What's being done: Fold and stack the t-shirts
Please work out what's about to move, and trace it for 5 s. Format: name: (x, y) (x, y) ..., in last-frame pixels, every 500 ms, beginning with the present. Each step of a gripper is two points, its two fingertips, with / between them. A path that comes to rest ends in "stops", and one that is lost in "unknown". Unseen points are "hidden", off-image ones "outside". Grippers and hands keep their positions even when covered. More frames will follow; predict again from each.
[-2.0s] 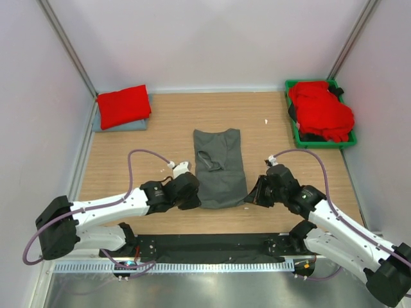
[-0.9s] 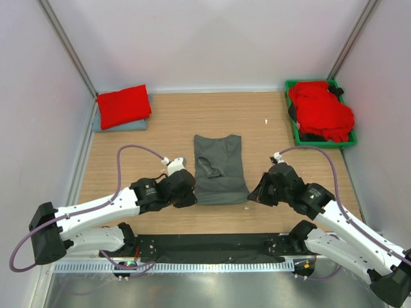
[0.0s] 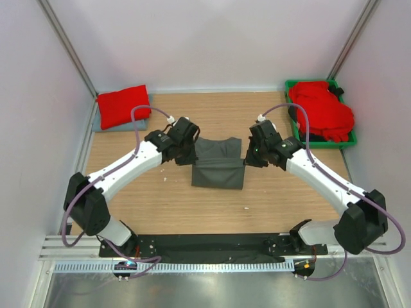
dark grey t-shirt: (218, 164) (217, 151) (217, 151) (217, 151) (217, 153) (217, 153) (217, 153) (220, 155) (211, 150) (185, 135) (162, 116)
robot's left gripper: (194, 162)/(194, 162) (190, 126)/(202, 122) (179, 136)/(193, 131) (185, 164)/(198, 161) (184, 163)/(197, 160) (182, 141)/(196, 137) (191, 145)/(202, 140) (201, 144)/(205, 141) (203, 143)/(203, 143) (178, 115)/(178, 115) (158, 100)/(158, 100)
robot's right gripper: (246, 163)/(246, 163) (232, 116)/(247, 120) (236, 133)/(243, 135) (225, 161)/(225, 161) (224, 168)/(228, 169) (238, 153)/(253, 156) (259, 188)/(276, 190) (269, 200)/(287, 203) (272, 204)/(290, 207) stops

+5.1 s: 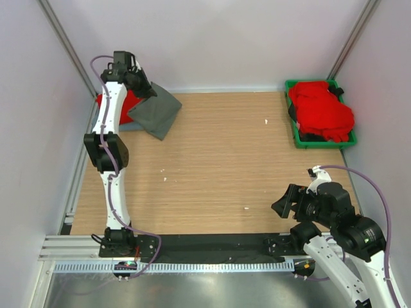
dark grey t-shirt: (156, 111) (141, 98) (131, 94) (127, 98) (127, 106) stops
robot's left gripper: (156, 95)/(156, 95) (139, 79)/(139, 79) (123, 73)/(123, 73) (112, 77)/(112, 77) (111, 97)/(111, 97) (95, 105)/(105, 95) (97, 111)/(111, 98) (105, 128)/(116, 116) (110, 131)/(119, 120) (109, 124)/(116, 117) (112, 118)/(112, 118)

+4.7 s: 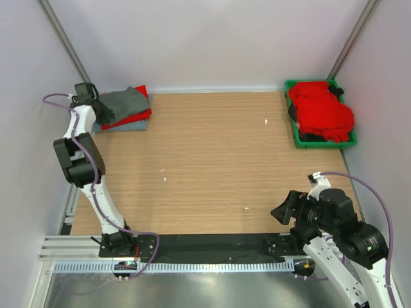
robot's left gripper: (111, 121)/(114, 118) (109, 120)/(112, 117) (110, 125)/(113, 121) (108, 126)/(115, 120) (112, 121)/(112, 121) (103, 115)/(103, 115) (93, 125)/(101, 116) (90, 126)/(100, 114) (108, 114)/(121, 103) (111, 79)/(117, 75) (131, 85)/(140, 81)
robot's right gripper: (272, 212)/(289, 213) (271, 212)/(289, 213) (271, 212)/(289, 213) (271, 212)/(289, 213) (270, 213)/(288, 214) (270, 213)/(288, 214) (270, 213)/(288, 214) (270, 212)/(288, 214) (246, 165)/(262, 167) (218, 163)/(234, 162) (229, 204)/(245, 202)

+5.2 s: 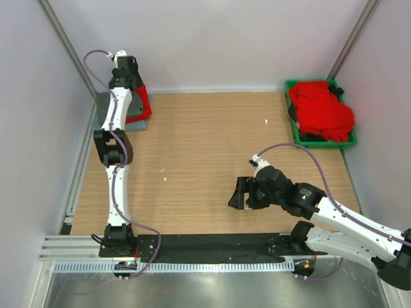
dark grey t-shirt: (118, 105) (118, 105) (118, 105) (124, 102) (129, 100) (129, 100) (129, 100) (129, 100) (129, 100) (128, 101) (125, 101)
robot's left gripper: (128, 87)/(138, 83) (130, 94)/(138, 92) (133, 94)/(133, 94) (140, 74)/(140, 74) (128, 79)/(147, 74) (96, 91)/(108, 81) (108, 95)/(118, 86) (113, 96)/(120, 90) (119, 94)/(119, 94) (114, 95)/(114, 95) (106, 96)/(106, 96)

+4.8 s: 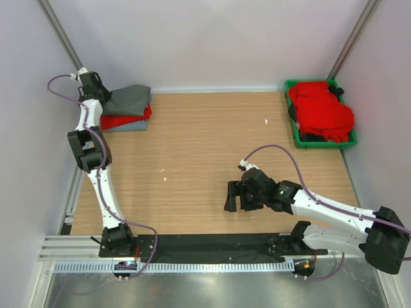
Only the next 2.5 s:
robot's left gripper: (108, 95)/(108, 95) (103, 100)/(103, 100) (93, 109)/(105, 98) (91, 117)/(103, 104) (108, 117)/(122, 104) (167, 120)/(187, 121)
robot's right gripper: (225, 208)/(243, 206) (226, 209)/(243, 207) (227, 208)/(244, 206) (233, 210)/(251, 208) (237, 202)/(256, 200) (240, 184)/(260, 183)

